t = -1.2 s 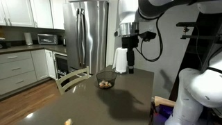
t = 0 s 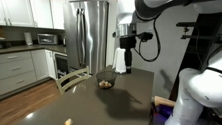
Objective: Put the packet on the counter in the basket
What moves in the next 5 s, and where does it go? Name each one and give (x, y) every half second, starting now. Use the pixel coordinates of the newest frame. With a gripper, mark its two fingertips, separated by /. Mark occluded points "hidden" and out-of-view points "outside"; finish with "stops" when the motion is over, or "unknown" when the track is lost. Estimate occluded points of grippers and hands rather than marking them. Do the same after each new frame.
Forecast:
gripper: (129, 68)/(129, 73) (117, 69)/(117, 74) (103, 80)/(103, 87) (91, 94)/(91, 104) (78, 104)/(78, 116) (69, 102)/(70, 113) (72, 109)/(73, 118) (68, 119)/outside (69, 124)/outside (69, 124)/outside (70, 119)/(71, 122)

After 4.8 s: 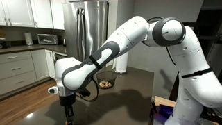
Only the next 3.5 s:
small gold and orange packet: (69, 123) (70, 109) (73, 85) (86, 72) (99, 66) (104, 70) (106, 76) (107, 83)
gripper: (69, 123)/outside (72, 109)/(72, 112) (74, 85)/(73, 87) (86, 70)/(85, 71) (100, 66)/(99, 67) (106, 67)/(104, 67) (107, 66)/(104, 68) (109, 65)/(104, 67)

